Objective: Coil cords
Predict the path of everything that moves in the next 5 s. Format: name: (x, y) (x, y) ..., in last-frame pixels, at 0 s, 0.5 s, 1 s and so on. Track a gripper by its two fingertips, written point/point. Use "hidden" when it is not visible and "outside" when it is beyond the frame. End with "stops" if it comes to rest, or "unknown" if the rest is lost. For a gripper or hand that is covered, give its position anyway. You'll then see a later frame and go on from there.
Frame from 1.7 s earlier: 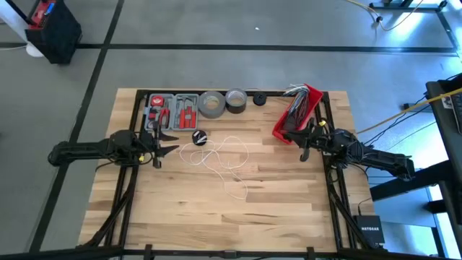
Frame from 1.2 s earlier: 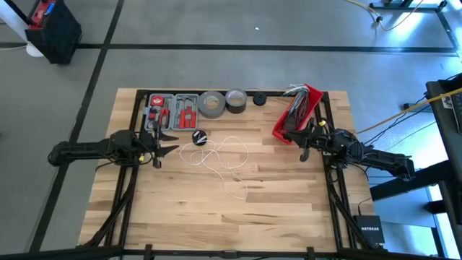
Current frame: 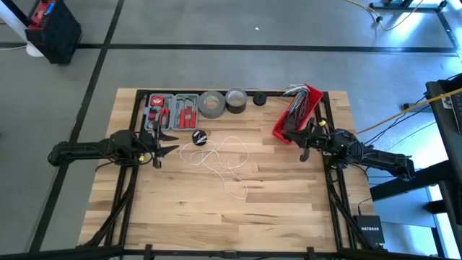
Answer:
robot's left gripper: (179, 140)/(180, 146) (179, 140)/(180, 146) (179, 140)/(180, 146) (179, 140)/(180, 146) (179, 140)/(180, 146) (179, 140)/(180, 146) (179, 140)/(180, 146) (179, 140)/(180, 145) (186, 137)/(187, 140) (197, 141)/(197, 144) (192, 137)/(192, 143)

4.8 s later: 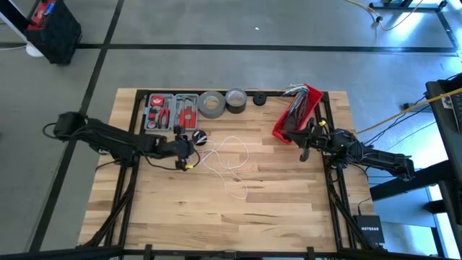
black spool: (199, 137) (199, 137) (200, 136) (201, 139) (206, 141) (210, 143) (213, 145) (214, 148) (215, 152) (215, 157) (214, 160)
robot's left gripper: (193, 141)/(193, 147) (194, 136)/(194, 142) (196, 136)/(196, 138) (202, 135)/(202, 135) (207, 138)/(207, 138) (210, 140)/(210, 140) (214, 143)/(214, 143) (217, 141)/(217, 141) (216, 147)/(216, 147) (215, 155)/(215, 155) (215, 155)/(215, 155)
robot's right gripper: (286, 134)/(286, 132) (286, 134)/(286, 132) (286, 134)/(286, 132) (286, 134)/(286, 132) (286, 133)/(287, 132) (286, 133)/(287, 132) (291, 128)/(291, 127) (285, 136)/(285, 135) (249, 144)/(249, 142) (222, 153)/(222, 151) (223, 158)/(223, 152)

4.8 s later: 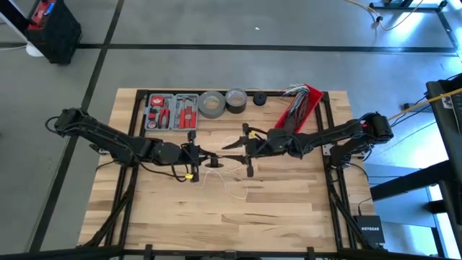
black spool: (214, 160) (214, 159) (214, 159) (217, 154) (220, 147) (224, 144) (227, 145) (226, 147) (225, 149) (225, 144) (223, 141)
robot's left gripper: (215, 155)/(215, 155) (215, 155)/(215, 155) (215, 155)/(215, 155) (216, 155)/(216, 155) (215, 154)/(215, 155) (215, 152)/(216, 158) (222, 152)/(223, 158) (223, 155)/(224, 161) (215, 147)/(215, 148) (213, 153)/(213, 153) (226, 156)/(226, 156)
robot's right gripper: (223, 158)/(222, 151) (224, 157)/(224, 151) (224, 156)/(224, 151) (219, 156)/(219, 152) (221, 148)/(221, 148) (234, 143)/(234, 142) (234, 142)/(234, 142) (234, 142)/(234, 142) (231, 150)/(231, 150) (233, 142)/(233, 141) (228, 142)/(228, 142)

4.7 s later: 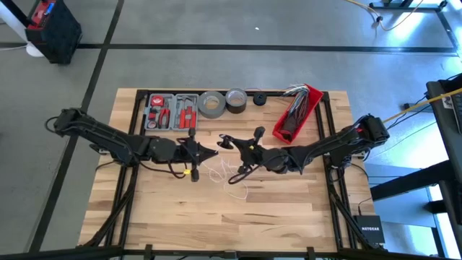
black spool: (225, 142) (222, 140) (222, 140) (227, 143) (233, 148) (233, 154) (230, 153) (225, 145) (224, 138) (226, 134) (228, 131)
robot's left gripper: (218, 154)/(218, 154) (229, 155)/(229, 155) (230, 152)/(230, 152) (230, 152)/(230, 152) (230, 153)/(230, 153) (228, 152)/(228, 153) (209, 142)/(209, 142) (214, 150)/(214, 150) (228, 148)/(228, 148) (230, 144)/(230, 144) (229, 145)/(229, 145)
robot's right gripper: (231, 140)/(231, 140) (227, 139)/(227, 139) (228, 140)/(228, 140) (235, 144)/(235, 143) (242, 151)/(242, 151) (245, 155)/(245, 155) (235, 153)/(235, 153) (231, 141)/(231, 141) (227, 139)/(227, 139) (231, 137)/(232, 137) (236, 125)/(236, 125)

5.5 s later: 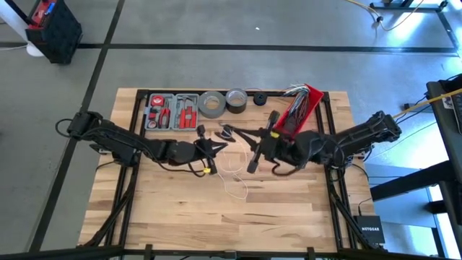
black spool: (227, 132) (235, 152) (232, 144) (218, 139) (219, 129) (225, 121) (226, 123) (228, 136) (229, 143) (224, 141) (214, 133)
robot's left gripper: (226, 144)/(226, 144) (210, 138)/(210, 138) (213, 145)/(213, 145) (223, 146)/(223, 146) (224, 142)/(224, 142) (224, 142)/(224, 142) (224, 142)/(224, 142) (218, 142)/(218, 142) (211, 142)/(211, 142) (216, 144)/(216, 144) (220, 145)/(220, 145)
robot's right gripper: (236, 132)/(236, 132) (239, 151)/(239, 151) (233, 142)/(233, 141) (222, 136)/(222, 136) (225, 127)/(225, 127) (233, 117)/(233, 117) (233, 116)/(233, 116) (236, 135)/(236, 134) (232, 141)/(232, 141) (226, 138)/(226, 138) (219, 130)/(219, 129)

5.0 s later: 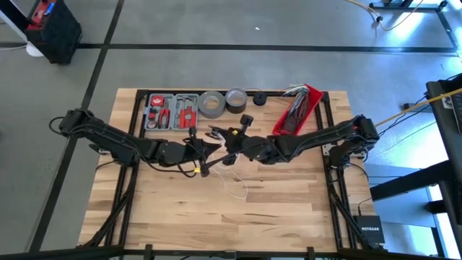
black spool: (214, 133) (212, 130) (210, 126) (213, 132) (220, 143) (226, 151) (226, 145) (227, 138) (231, 131) (234, 124) (236, 120)
robot's left gripper: (220, 145)/(220, 145) (220, 144)/(220, 144) (221, 144)/(221, 144) (221, 144)/(221, 144) (219, 144)/(219, 144) (213, 137)/(213, 137) (218, 148)/(218, 148) (225, 152)/(225, 152) (228, 148)/(228, 148) stops
robot's right gripper: (219, 130)/(219, 129) (216, 126)/(217, 126) (215, 120)/(216, 120) (217, 111)/(217, 110) (222, 127)/(222, 127) (233, 147)/(233, 147) (239, 144)/(239, 144) (227, 136)/(227, 136) (220, 131)/(220, 131) (234, 122)/(234, 122) (245, 118)/(245, 117)

